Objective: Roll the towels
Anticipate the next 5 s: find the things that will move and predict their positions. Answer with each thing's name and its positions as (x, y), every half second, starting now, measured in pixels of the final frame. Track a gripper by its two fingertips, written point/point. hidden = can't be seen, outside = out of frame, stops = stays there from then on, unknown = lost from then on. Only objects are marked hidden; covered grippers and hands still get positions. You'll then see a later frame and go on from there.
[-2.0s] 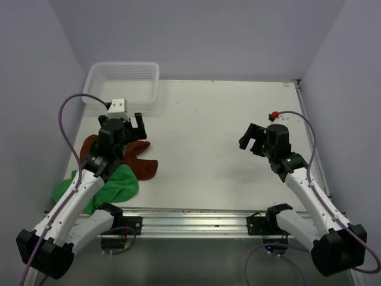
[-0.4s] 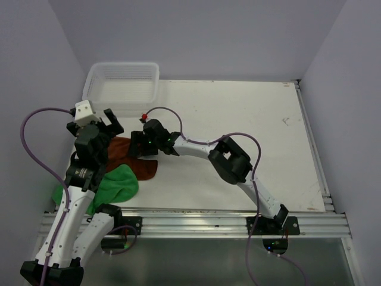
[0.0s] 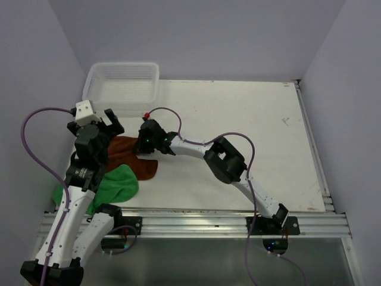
brown towel: (118, 157) (162, 121) (229, 130) (211, 149) (207, 147) (207, 147) (207, 147) (207, 147) (226, 147) (232, 148) (232, 148)
robot's left gripper: (92, 124)/(115, 116) (95, 124)/(118, 116) (105, 122)/(128, 118) (109, 123)/(132, 119) (115, 122)/(137, 120) (134, 124)/(155, 128) (138, 125)/(158, 129) (140, 126)/(160, 131) (169, 142)/(187, 153) (198, 167)/(212, 180) (211, 166)/(222, 176)
robot's right gripper: (134, 151)/(135, 151) (168, 105)/(168, 105) (223, 139)/(223, 139) (188, 147)/(193, 147) (209, 136)/(216, 137) (231, 123)/(238, 127) (228, 113)/(235, 117) (229, 116)/(229, 116) (266, 111)/(266, 111) (272, 130)/(272, 130) (270, 135)/(270, 135)

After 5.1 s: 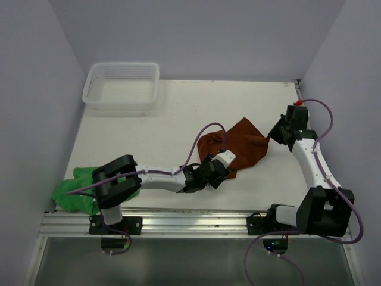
brown towel: (232, 148) (232, 148) (223, 151) (222, 151) (223, 152) (223, 153) (223, 153) (220, 151) (209, 144) (199, 138) (201, 138)
robot's left gripper: (211, 168)/(221, 176) (208, 170)/(211, 172) (169, 158)/(171, 159) (149, 144)/(153, 145) (176, 150)/(185, 155) (187, 158)/(194, 164) (186, 158)/(192, 164) (185, 157)/(185, 157) (147, 129)/(147, 129) (122, 113)/(122, 113) (133, 120)/(147, 119)
robot's right gripper: (270, 135)/(270, 135) (270, 136)/(270, 136) (275, 132)/(275, 132) (282, 118)/(282, 118) (279, 126)/(279, 126) (277, 128)/(277, 128) (277, 128)/(277, 128) (277, 129)/(277, 129) (284, 120)/(284, 120) (287, 116)/(287, 116) (283, 128)/(283, 128)

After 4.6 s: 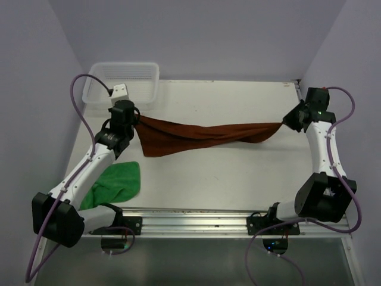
brown towel: (196, 136) (203, 139) (206, 140) (205, 140) (205, 140) (205, 140) (205, 140) (205, 137) (206, 122) (208, 114) (208, 118)
robot's left gripper: (128, 114)/(128, 114) (131, 120)/(149, 119) (153, 137)/(162, 139) (151, 155)/(159, 158) (148, 154)/(157, 157) (150, 150)/(158, 152) (154, 151)/(154, 151) (149, 128)/(149, 128) (131, 99)/(131, 99) (127, 100)/(127, 100) (126, 138)/(126, 138)
robot's right gripper: (285, 122)/(285, 122) (283, 128)/(283, 128) (283, 127)/(283, 127) (281, 128)/(281, 128) (281, 129)/(281, 129) (282, 129)/(282, 129) (282, 129)/(282, 129) (284, 126)/(284, 126) (291, 96)/(291, 96) (290, 89)/(290, 89) (282, 130)/(282, 130)

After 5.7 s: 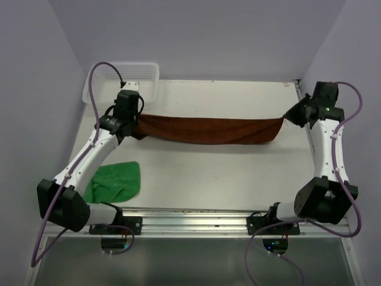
brown towel: (207, 129) (204, 138) (202, 147) (202, 151) (203, 153) (204, 154) (202, 151) (201, 151) stops
robot's left gripper: (127, 116)/(127, 116) (125, 92)/(125, 92) (123, 142)/(123, 142) (128, 147)/(128, 147) (130, 150)/(130, 150) (132, 144)/(132, 144) (132, 140)/(132, 140) (131, 139)/(131, 139) (131, 138)/(131, 138) (132, 137)/(132, 137) (131, 133)/(135, 134)
robot's right gripper: (286, 116)/(286, 116) (290, 91)/(290, 91) (279, 141)/(279, 141) (278, 156)/(278, 156) (278, 162)/(278, 162) (277, 161)/(277, 161) (275, 151)/(275, 151) (271, 138)/(271, 138) (272, 139)/(272, 139) (271, 139)/(271, 140) (268, 135)/(273, 139)

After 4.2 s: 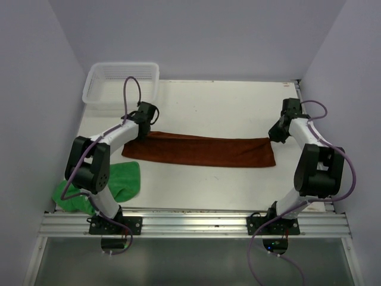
brown towel: (199, 150) (199, 150) (199, 150) (199, 150) (199, 150) (199, 150) (201, 150) (220, 148) (227, 147) (217, 147) (209, 146)
robot's left gripper: (131, 137)/(131, 137) (132, 136)/(133, 136) (128, 130)/(135, 132) (127, 119)/(142, 121) (128, 126)/(145, 127) (129, 124)/(147, 125) (129, 124)/(147, 125) (131, 124)/(149, 126) (134, 125)/(153, 127) stops
robot's right gripper: (272, 139)/(272, 139) (270, 139)/(272, 140) (268, 131)/(275, 136) (270, 136)/(281, 145) (268, 151)/(278, 157) (267, 157)/(275, 161) (271, 156)/(272, 157) (294, 139)/(294, 139) (283, 120)/(283, 120) (236, 114)/(236, 114) (201, 116)/(201, 116)

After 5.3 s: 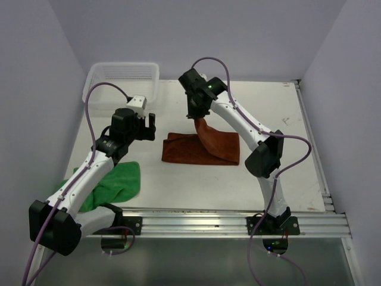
robot's left gripper: (137, 125)/(155, 128) (138, 125)/(156, 129) (138, 125)/(156, 129) (139, 126)/(157, 129) (138, 125)/(156, 128) (142, 127)/(160, 131) (162, 116)/(178, 121) (207, 111)/(222, 119) (223, 122)/(237, 130) (228, 137)/(240, 143) (229, 137)/(240, 141)
robot's right gripper: (195, 117)/(195, 117) (187, 119)/(187, 119) (178, 127)/(178, 127) (169, 137)/(170, 137) (160, 139)/(167, 139) (207, 135)/(214, 137) (238, 163)/(244, 167) (234, 158)/(238, 162) (234, 163)/(234, 163) stops

